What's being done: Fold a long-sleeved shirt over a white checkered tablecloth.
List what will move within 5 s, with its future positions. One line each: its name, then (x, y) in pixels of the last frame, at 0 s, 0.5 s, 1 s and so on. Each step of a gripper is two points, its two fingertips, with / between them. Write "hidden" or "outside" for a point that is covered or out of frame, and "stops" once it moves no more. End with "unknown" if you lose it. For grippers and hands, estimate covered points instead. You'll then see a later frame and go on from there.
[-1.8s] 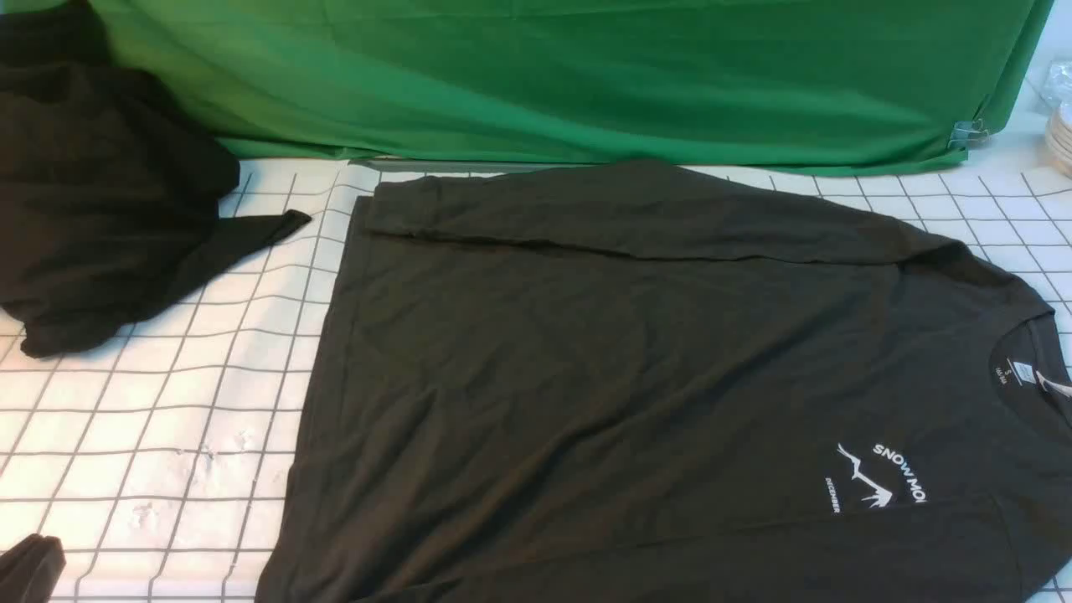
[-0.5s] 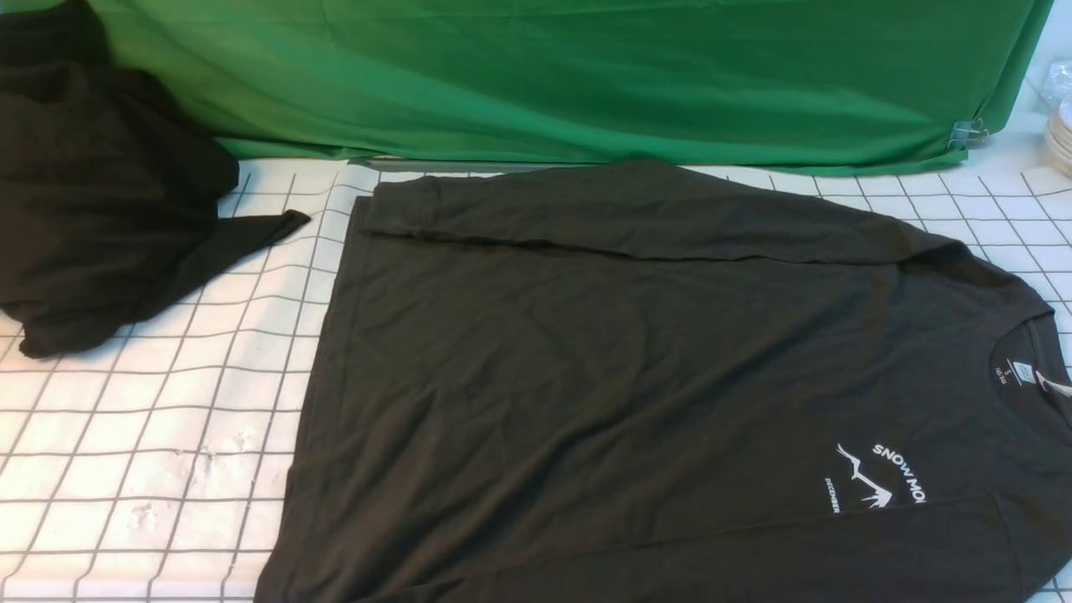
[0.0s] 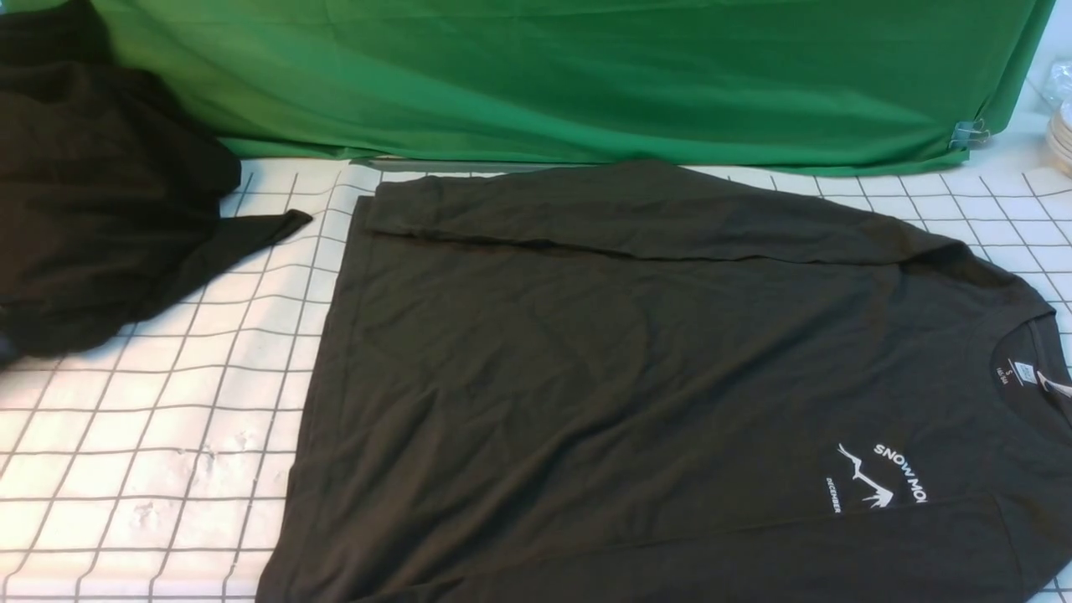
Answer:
robot's left gripper: (36, 338)/(38, 337) outside outside outside (301, 528)/(305, 531) (357, 281)/(360, 284) (372, 282)/(390, 295) (347, 193)/(412, 198) (360, 207)/(415, 205) (404, 220)/(410, 220) (374, 133)/(379, 133)
robot's right gripper: outside outside (922, 502)/(923, 502) (910, 469)/(910, 468) (909, 466)/(911, 465) (906, 443)/(908, 442) (905, 446)/(909, 445) (906, 458)/(911, 456) (907, 471)/(913, 469) (909, 482)/(915, 479) (990, 459)/(995, 457)

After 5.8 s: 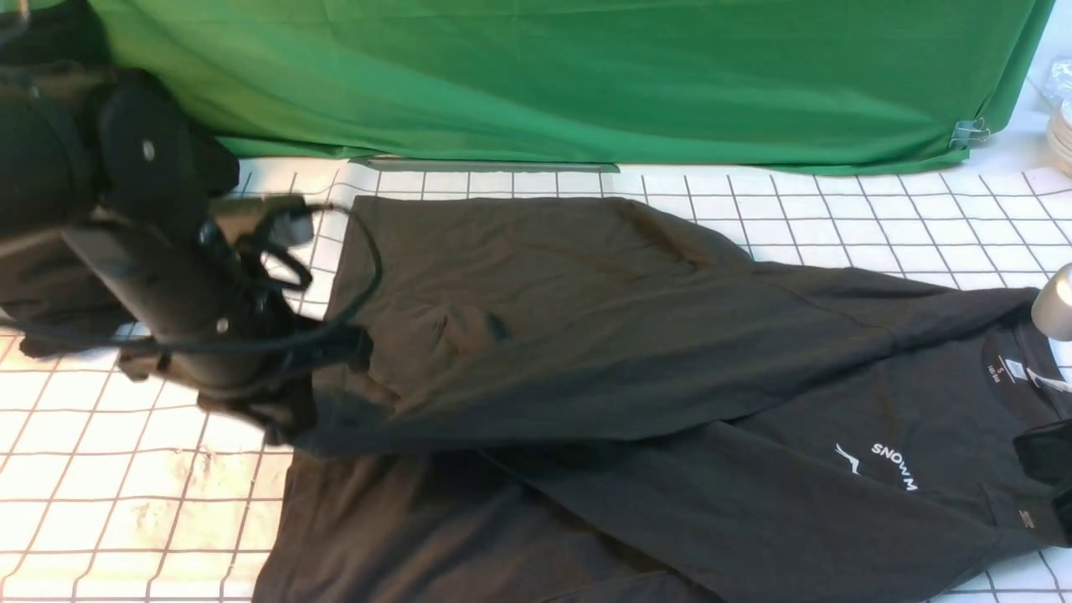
black long-sleeved shirt: (653, 415) (653, 415) (653, 415) (651, 417) (650, 419) (650, 419) (643, 428) (629, 426) (632, 385) (645, 356) (647, 355)
robot's left gripper: (296, 423)/(306, 423) (206, 554)/(292, 560) outside outside outside outside outside outside (230, 273)/(234, 273) (301, 207)/(305, 207) (297, 191)/(325, 194)
robot's right gripper: (1034, 453)/(1034, 453) (1031, 454)/(1032, 454) (1030, 454)/(1031, 454) outside outside (830, 597)/(877, 572) (858, 589)/(861, 588) outside (915, 359)/(916, 358) (806, 293)/(807, 292) (778, 276)/(813, 262)

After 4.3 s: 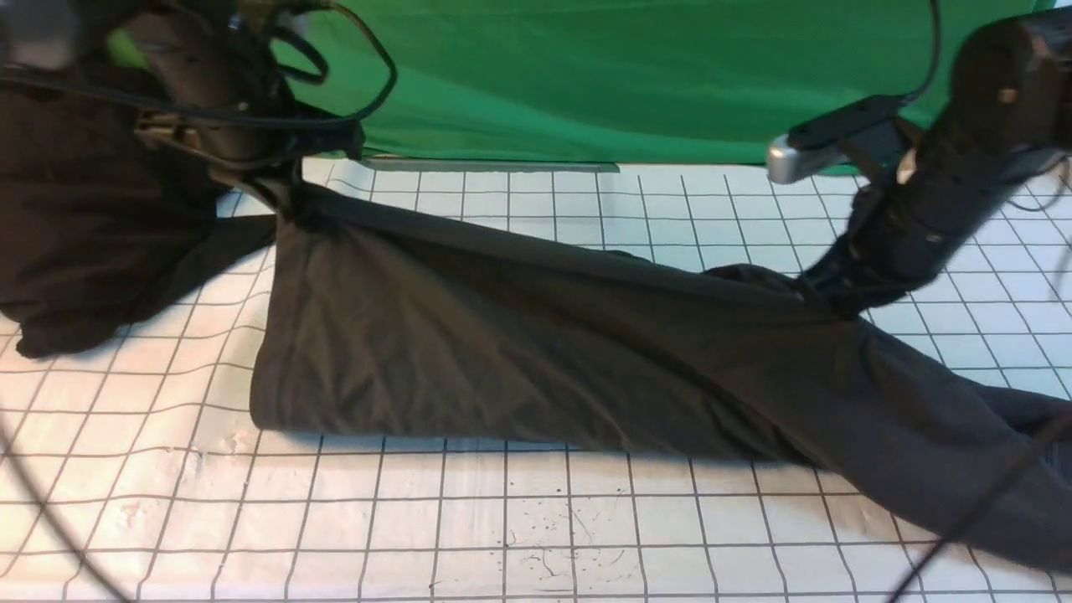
robot's left gripper: (288, 199)/(292, 200) (311, 208)/(316, 209) (260, 120)/(328, 127) (414, 262)/(415, 262) (393, 390)/(393, 390) (392, 391)/(392, 391) (381, 388)/(381, 388) (383, 371)/(383, 372) (373, 396)/(373, 396) (355, 404)/(356, 404) (382, 261)/(382, 261)
robot's right gripper: (841, 307)/(842, 307) (786, 284)/(794, 280) (829, 212)/(887, 191) (1030, 452)/(1067, 453) (1014, 486)/(1030, 486) (1059, 333)/(1061, 333) (1070, 339)/outside (1060, 439)/outside outside outside (950, 256)/(1007, 248)

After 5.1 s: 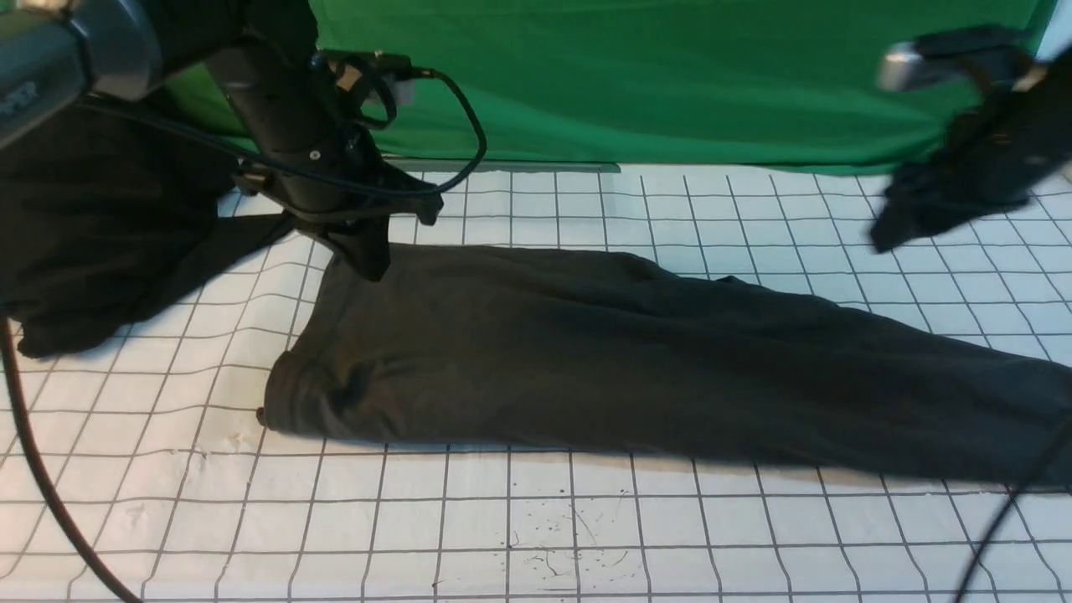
black long-sleeved shirt: (645, 365) (645, 365) (645, 361) (644, 347) (642, 350) (641, 352) (638, 350) (627, 343) (631, 349) stops
robot's left gripper: (380, 269)/(380, 269) (378, 277)/(378, 277) (377, 277)/(378, 278) (363, 274)/(364, 274) (314, 235)/(317, 235) (336, 239)/(385, 241) (346, 232)/(349, 233) (314, 198)/(340, 206) (329, 214)/(333, 215) (314, 401)/(314, 401) (308, 400)/(308, 400)
robot's right gripper: (868, 244)/(916, 232) (642, 274)/(671, 245) (667, 296)/(670, 293) (671, 247)/(677, 240) (692, 220)/(735, 196) (816, 155)/(818, 154) (849, 124)/(852, 122) (882, 122)/(908, 110) (1069, 307)/outside (1046, 404)/outside (1029, 429)/(1050, 432)

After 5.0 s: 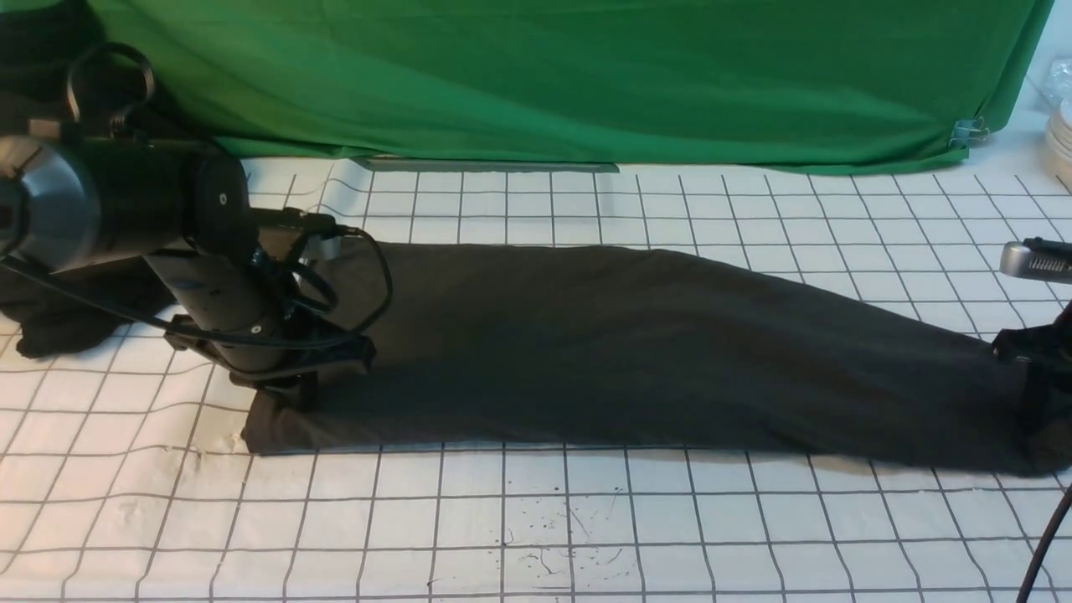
black long-sleeved shirt: (633, 355) (678, 353) (623, 345) (570, 353) (549, 357) stops
robot's left gripper: (308, 400)/(308, 400) (289, 362)/(289, 362) (242, 260)/(242, 260) (237, 275)/(237, 275) (246, 280)/(246, 280) (361, 302)/(362, 302) (377, 353)/(426, 345) (410, 333)/(414, 333) (389, 292)/(393, 292) (317, 194)/(363, 200) (407, 249)/(415, 250)
robot's right gripper: (1029, 429)/(1050, 432) outside (732, 176)/(734, 175) (418, 274)/(427, 272) (427, 261)/(472, 247) (686, 277)/(686, 277) (698, 273)/(699, 273) (697, 273)/(698, 272) (693, 264)/(693, 264) (698, 269)/(698, 269) (707, 303)/(709, 302)

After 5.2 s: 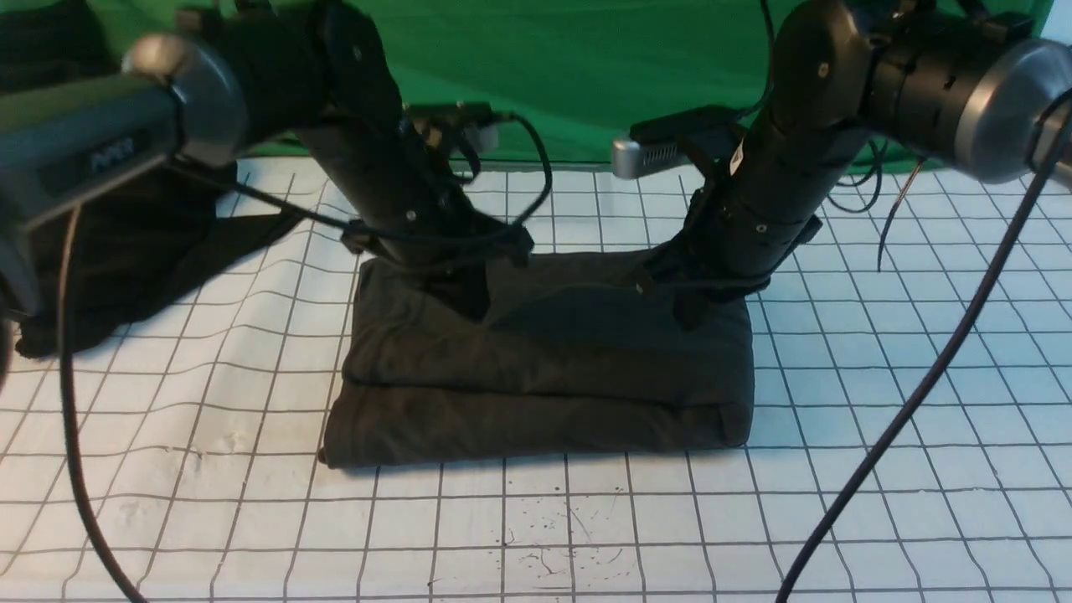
robot's left gripper: (477, 308)/(477, 308) (424, 389)/(425, 389) (370, 269)/(371, 269) (217, 219)/(218, 219) outside outside outside (10, 540)/(11, 540) (16, 548)/(17, 548) stops
robot's right gripper: (683, 319)/(684, 319) (725, 421)/(725, 420) (815, 214)/(816, 214) outside outside outside outside outside outside outside outside

